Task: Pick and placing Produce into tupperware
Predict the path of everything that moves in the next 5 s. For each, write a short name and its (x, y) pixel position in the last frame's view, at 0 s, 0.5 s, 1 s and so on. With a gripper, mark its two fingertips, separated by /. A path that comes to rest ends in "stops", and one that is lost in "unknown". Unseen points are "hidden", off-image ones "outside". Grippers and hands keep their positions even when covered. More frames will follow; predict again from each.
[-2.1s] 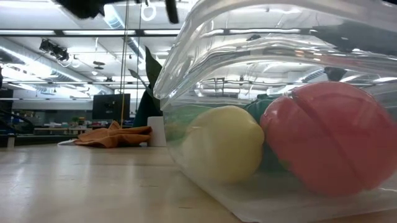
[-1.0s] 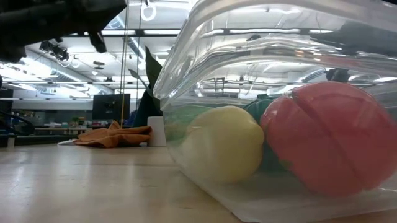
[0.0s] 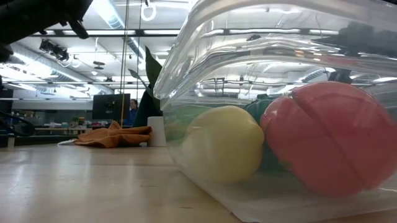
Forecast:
robot's left gripper: outside (94, 1)/(94, 1) (95, 12)/(95, 12) (97, 14)/(97, 14) (96, 15)/(96, 14) (98, 22)/(98, 22) (99, 27)/(99, 26) (102, 32)/(102, 32) (104, 40)/(103, 37) stops
robot's right gripper: (312, 38)/(312, 38) (312, 38)/(312, 38) (312, 39)/(312, 39) (312, 40)/(312, 40) (312, 40)/(312, 40) (312, 45)/(312, 45) (311, 44)/(311, 44) (311, 45)/(311, 45) (311, 45)/(311, 45) (312, 44)/(312, 44) (313, 49)/(313, 49)

